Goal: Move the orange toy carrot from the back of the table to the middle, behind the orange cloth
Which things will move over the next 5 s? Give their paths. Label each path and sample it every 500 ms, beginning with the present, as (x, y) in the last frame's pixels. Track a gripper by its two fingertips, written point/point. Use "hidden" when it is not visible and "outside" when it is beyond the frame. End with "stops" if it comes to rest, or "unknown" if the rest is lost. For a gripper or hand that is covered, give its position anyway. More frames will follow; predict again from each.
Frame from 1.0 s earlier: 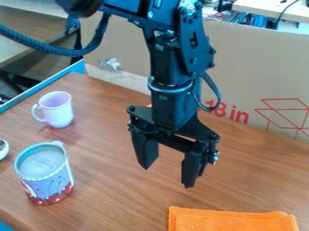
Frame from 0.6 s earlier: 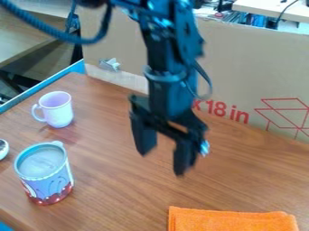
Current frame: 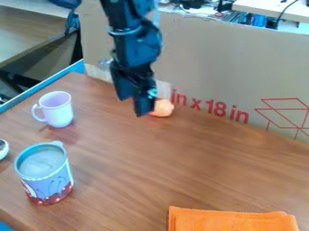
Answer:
orange toy carrot: (159, 109) (159, 109) (159, 109) (159, 109) (160, 109) (160, 114) (155, 113) (157, 123) (166, 149) (181, 162) (193, 164)
black robot gripper: (122, 100)/(141, 116) (122, 84)/(138, 99) (135, 90)/(149, 104) (139, 99)/(153, 112) (146, 108)/(158, 120) (148, 115)/(160, 128) (143, 115)/(157, 126) (145, 126)/(161, 138) (156, 153)/(171, 167) (170, 164)/(186, 179) (180, 166)/(199, 181)

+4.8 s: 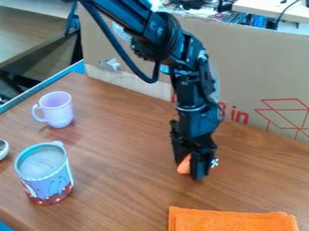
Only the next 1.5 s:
orange toy carrot: (191, 163) (195, 167) (196, 168) (201, 167)
black robot gripper: (180, 165)/(197, 180) (181, 168)/(202, 182) (178, 169)/(200, 185) (170, 168)/(193, 186)

